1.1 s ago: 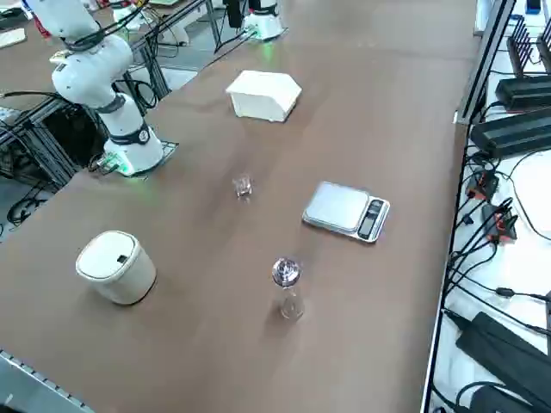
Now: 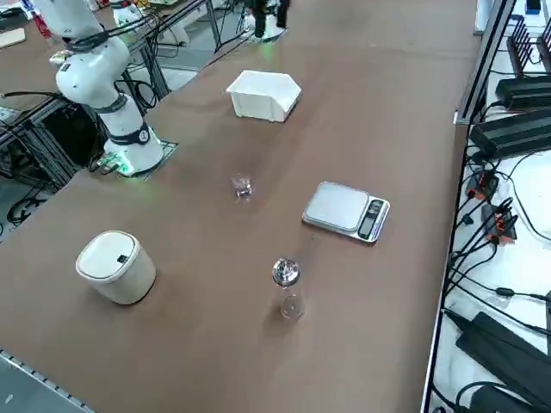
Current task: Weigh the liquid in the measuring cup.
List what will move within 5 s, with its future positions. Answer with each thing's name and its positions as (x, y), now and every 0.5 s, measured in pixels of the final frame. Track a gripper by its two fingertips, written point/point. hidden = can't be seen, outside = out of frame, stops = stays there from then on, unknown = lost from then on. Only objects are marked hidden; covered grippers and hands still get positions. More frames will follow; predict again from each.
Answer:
small clear measuring cup: (243, 185) (243, 185) (243, 185) (243, 185) (243, 185) (243, 185) (243, 185) (243, 185) (243, 185) (243, 185) (269, 177)
gripper: (260, 37)/(281, 28) (276, 74)/(300, 77) (265, 105)/(291, 115) (253, 128)/(279, 141) (250, 160)/(273, 171) (246, 170)/(268, 181) (241, 173)/(261, 184) (234, 176)/(254, 188) (231, 179)/(250, 191) (233, 182)/(246, 191) (253, 176)/(269, 182)

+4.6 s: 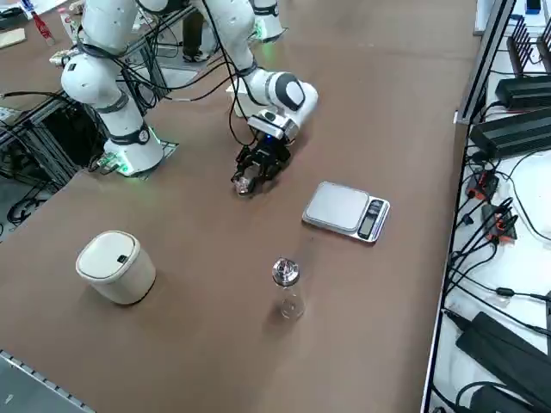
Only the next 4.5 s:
small clear measuring cup: (243, 185) (278, 174) (305, 173) (322, 182) (339, 191) stops
gripper: (235, 182)/(249, 190) (263, 172)/(280, 177) (304, 177)/(325, 178) (326, 187)/(348, 186) (329, 195)/(350, 194) (324, 191)/(355, 191) (323, 153)/(354, 156) (312, 88)/(340, 88) (295, 77)/(319, 71) (277, 66)/(294, 51)

